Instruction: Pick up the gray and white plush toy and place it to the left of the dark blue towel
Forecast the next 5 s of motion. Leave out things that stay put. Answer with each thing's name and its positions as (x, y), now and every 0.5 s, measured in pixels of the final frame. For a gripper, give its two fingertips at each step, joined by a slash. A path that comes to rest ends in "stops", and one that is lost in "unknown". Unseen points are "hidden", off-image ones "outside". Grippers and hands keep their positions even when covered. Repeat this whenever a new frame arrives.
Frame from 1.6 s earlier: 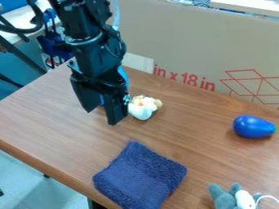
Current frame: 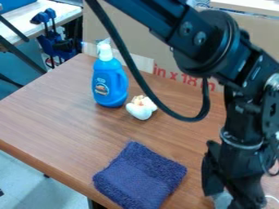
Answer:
gray and white plush toy: (238, 201) (238, 203) (238, 204) (237, 206) (220, 174) (198, 134) (159, 130) (114, 130) (82, 128) (79, 138) (80, 142)
black robot gripper: (207, 195)/(235, 207) (212, 199)/(237, 207) (216, 203)/(238, 207) (221, 206)/(239, 207) (203, 175)/(220, 182) (181, 136)/(194, 149) (143, 132)/(155, 147) (101, 133)/(112, 146) (71, 130)/(83, 141) (67, 141)/(81, 151) (59, 136)/(82, 147)

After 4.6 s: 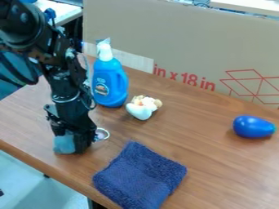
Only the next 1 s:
black robot gripper: (67, 143)/(80, 153) (58, 132)/(82, 143) (51, 114)/(77, 121)

